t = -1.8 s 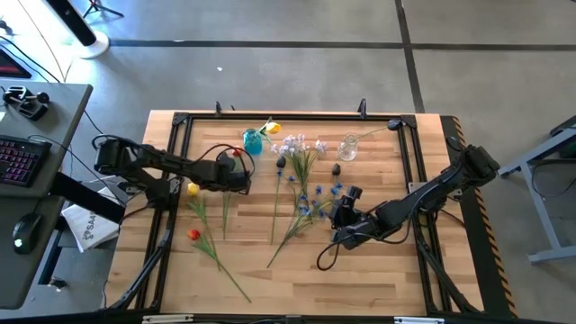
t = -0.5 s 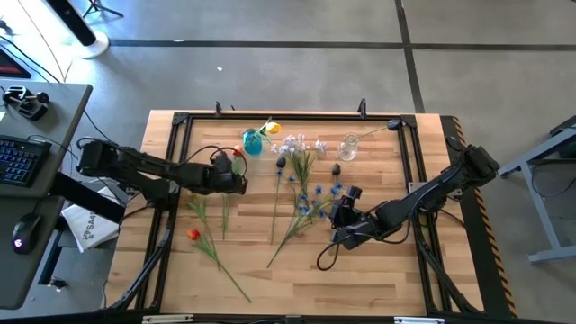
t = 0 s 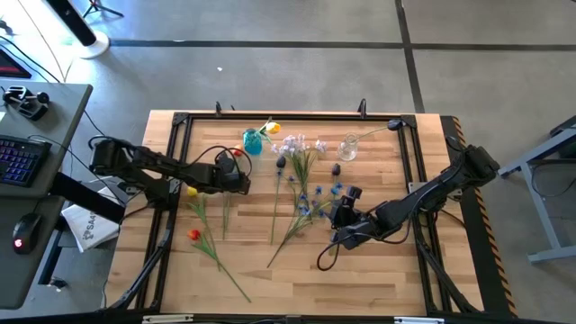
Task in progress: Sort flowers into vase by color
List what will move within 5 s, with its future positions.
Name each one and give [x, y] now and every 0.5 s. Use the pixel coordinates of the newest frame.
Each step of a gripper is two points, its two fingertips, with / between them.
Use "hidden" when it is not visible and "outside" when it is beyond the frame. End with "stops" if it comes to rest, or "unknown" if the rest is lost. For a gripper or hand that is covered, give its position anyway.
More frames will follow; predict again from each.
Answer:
orange tulip: [230, 184] [232, 180] [240, 160] [243, 143] [242, 119] [264, 105] [274, 110] [274, 114] stops
blue glass vase: [252, 141] [254, 141] [264, 139] stops
yellow tulip: [264, 132] [266, 132] [280, 120] [281, 116] stops
robot's left gripper: [231, 178]/[234, 179] [234, 176]/[234, 176] [240, 163]/[240, 163] [247, 147]/[247, 147] [242, 115]/[242, 115] [269, 105]/[269, 105] [274, 111]/[275, 113] [268, 114]/[272, 122] [258, 129]/[262, 138] [264, 128]/[271, 139] [261, 126]/[269, 137]
robot's right gripper: [325, 212]/[329, 201] [325, 212]/[329, 201] [324, 217]/[326, 210] [306, 220]/[306, 219] [293, 222]/[293, 222] stops

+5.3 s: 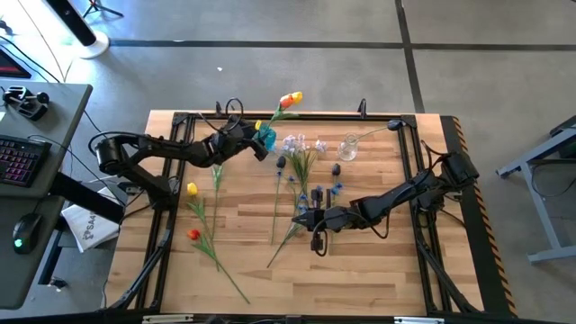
orange tulip: [276, 119] [277, 118] [278, 118] [279, 112] [260, 114] [246, 112] [245, 119] [238, 120] stops
blue glass vase: [265, 139] [266, 139] [267, 140] [267, 140] [241, 136] [234, 137] stops
yellow tulip: [283, 113] [284, 113] [284, 112] [280, 106] [265, 113] [250, 110] [249, 116] [245, 123] stops
robot's left gripper: [260, 124]/[268, 134] [262, 126]/[269, 136] [264, 127]/[271, 137] [264, 128]/[270, 136] [238, 126]/[245, 133] [226, 129]/[234, 136] [227, 130]/[238, 139] [223, 128]/[235, 137] [223, 127]/[235, 137] [223, 132]/[234, 144] [244, 166]/[251, 182]
robot's right gripper: [293, 220]/[293, 220] [293, 220]/[293, 220] [293, 220]/[293, 220] [293, 220]/[293, 220] [293, 220]/[293, 220] [293, 220]/[293, 220] [293, 220]/[293, 220] [293, 220]/[293, 220] [293, 220]/[293, 220] [294, 218]/[294, 218] [328, 207]/[328, 207]

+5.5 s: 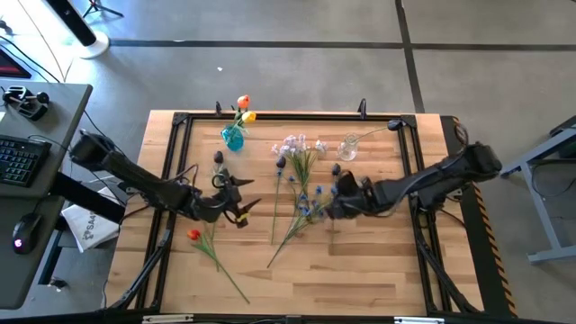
black tulip: [335, 198] [335, 198] [336, 198] [330, 180] [330, 160] [338, 137] [347, 113] [352, 117] [359, 121] [365, 127] [364, 135]
robot's right gripper: [334, 194]/[338, 191] [331, 185]/[338, 182] [333, 184]/[336, 182] [322, 168]/[322, 168] [307, 158]/[307, 158] [326, 108]/[326, 108] [341, 101]/[341, 101] [352, 105]/[353, 104] [353, 109]/[365, 105] [363, 111]/[377, 106] [353, 111]/[365, 101]

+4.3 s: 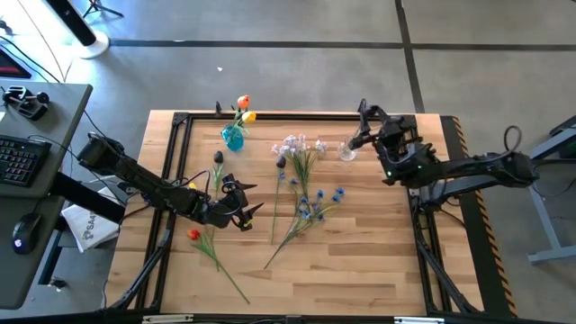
pale lilac flower bunch: [300, 159] [300, 159] [300, 159] [300, 159] [300, 159] [300, 159] [300, 159] [294, 159] [288, 159] [296, 150] [288, 165]
blue cornflower sprig: [305, 218] [305, 218] [305, 218] [305, 218] [305, 218] [305, 218] [305, 218] [305, 220] [305, 221] [310, 219] [310, 231]
robot's left gripper: [257, 187]/[263, 203] [258, 186]/[264, 202] [258, 186]/[264, 202] [259, 185]/[266, 200] [258, 182]/[267, 195] [258, 178]/[267, 191] [258, 177]/[267, 190] [258, 176]/[267, 190] [258, 178]/[266, 191] [260, 177]/[268, 191] [290, 181]/[295, 198]
robot's right gripper: [361, 111]/[375, 107] [360, 109]/[374, 102] [336, 149]/[339, 135] [304, 205]/[307, 192] [298, 194]/[306, 186] [301, 178]/[310, 172] [301, 181]/[310, 175] [303, 181]/[308, 178] [300, 175]/[300, 174] [307, 171]/[307, 170] [298, 183]/[298, 183]

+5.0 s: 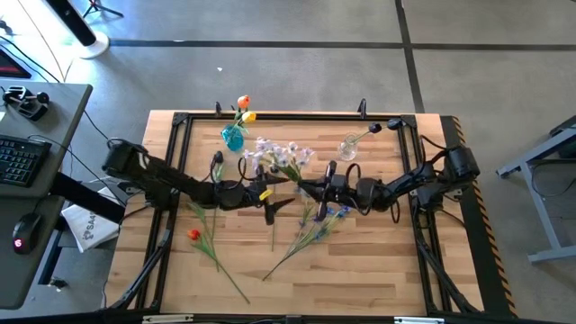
pale lilac flower bunch: [288, 165] [284, 168] [278, 170] [270, 172] [262, 173] [237, 151] [231, 138] [231, 129] [224, 111] [219, 94] [222, 97]
robot's left gripper: [290, 181]/[295, 198] [301, 184]/[302, 199] [302, 192]/[302, 199] [302, 200]/[302, 200] [290, 190]/[290, 190] [244, 151]/[244, 151] [229, 156]/[229, 156] [257, 158]/[257, 158] [221, 114]/[221, 114] [227, 113]/[227, 113] [228, 118]/[229, 119]
robot's right gripper: [298, 183]/[298, 183] [294, 186]/[294, 185] [293, 190]/[293, 190] [292, 197]/[292, 196] [295, 208]/[295, 193] [303, 225]/[302, 207] [302, 222]/[301, 204] stops

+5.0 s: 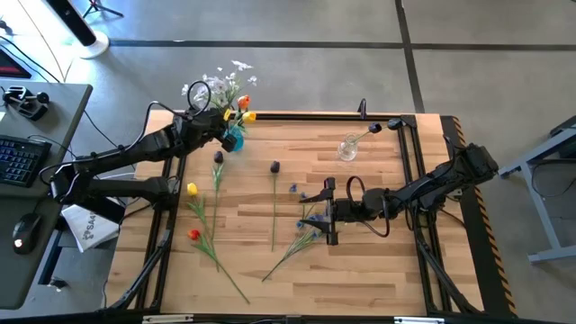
pale lilac flower bunch: [222, 97] [230, 108] stops
black tulip: [275, 198] [275, 198] [275, 198] [275, 198] [275, 198] [275, 197] [277, 193] [284, 192] [289, 196] [284, 204] [283, 204]
robot's left gripper: [228, 118]/[229, 119] [220, 119]/[229, 128] [205, 126]/[215, 134] [218, 177]/[224, 185] [253, 192]/[258, 199] [274, 182]/[280, 188] [275, 186]/[279, 190] [282, 187]/[283, 187] [298, 194]/[298, 194] [295, 199]/[295, 199] [295, 199]/[295, 199]
robot's right gripper: [300, 221]/[299, 203] [300, 220]/[299, 203] [300, 221]/[299, 203] [302, 228]/[301, 212] [307, 215]/[311, 202] [304, 210]/[309, 198] [304, 211]/[309, 199] [305, 218]/[308, 205] [292, 212]/[295, 197] [300, 209]/[303, 196] [297, 202]/[298, 199]

